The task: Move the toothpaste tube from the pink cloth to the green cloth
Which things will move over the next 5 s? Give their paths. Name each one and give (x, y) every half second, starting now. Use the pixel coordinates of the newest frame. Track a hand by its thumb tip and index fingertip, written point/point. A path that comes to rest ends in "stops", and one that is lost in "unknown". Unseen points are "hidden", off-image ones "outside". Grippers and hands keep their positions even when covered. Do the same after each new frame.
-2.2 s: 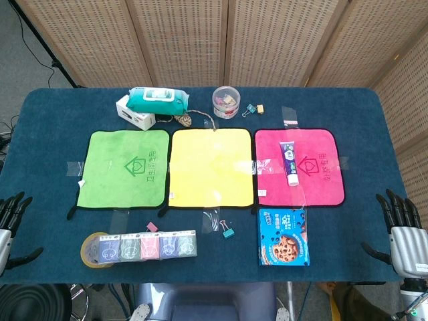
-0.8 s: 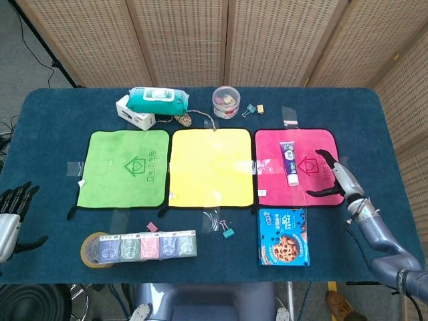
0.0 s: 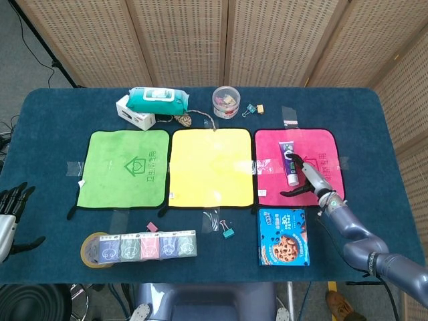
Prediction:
purple toothpaste tube: (289, 162) (276, 161) (259, 164) (245, 165) (227, 166) (218, 165) (205, 165) (200, 165) stops
left robot hand: (45, 237)/(35, 187) (45, 238)/(34, 187) (44, 238)/(33, 187) (43, 238)/(32, 187) (41, 238)/(29, 187) (41, 238)/(29, 187) (41, 238)/(29, 187) (42, 238)/(30, 186) (60, 225)/(61, 175) (108, 207)/(130, 164) (158, 201)/(190, 169)
right robot hand: (280, 193)/(286, 154) (267, 194)/(271, 155) (252, 198)/(254, 158) (238, 200)/(237, 160) (221, 205)/(219, 164) (209, 204)/(206, 163) (195, 205)/(191, 163) (191, 204)/(186, 160) (238, 202)/(232, 155) (307, 213)/(306, 164) (346, 226)/(354, 177)

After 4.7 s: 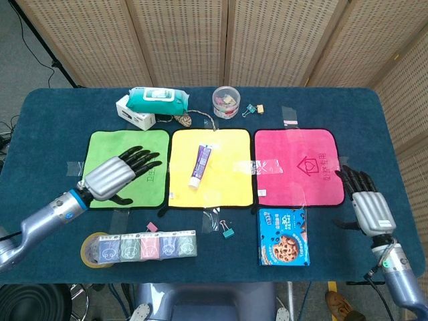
purple toothpaste tube: (201, 165) (201, 165) (201, 165) (201, 165) (197, 166) (186, 166) (176, 166) (168, 163) (159, 160) (151, 158) (144, 157)
left robot hand: (132, 201)/(162, 162) (176, 201)/(208, 173) (194, 203)/(223, 178) (196, 205)/(221, 182) (189, 206)/(212, 184) (177, 207)/(199, 183) (162, 206)/(185, 184) (152, 203)/(173, 180) (142, 200)/(162, 177) (133, 199)/(152, 174) (124, 197)/(142, 171)
right robot hand: (333, 221)/(336, 171) (355, 229)/(366, 181) (360, 224)/(373, 177) (359, 223)/(373, 176) (358, 223)/(371, 176) (355, 224)/(368, 176) (353, 225)/(365, 177) (352, 225)/(363, 178) (351, 226)/(362, 178) (349, 227)/(360, 179) (348, 228)/(358, 179)

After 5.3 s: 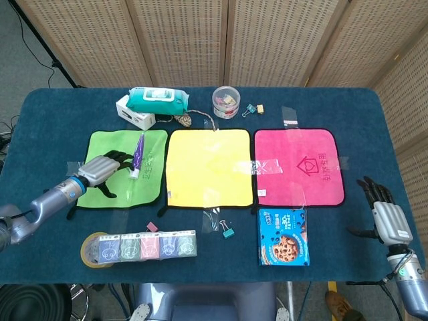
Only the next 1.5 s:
left robot hand: (116, 196)/(134, 169) (99, 198)/(114, 169) (80, 194)/(89, 155) (57, 209)/(52, 159)

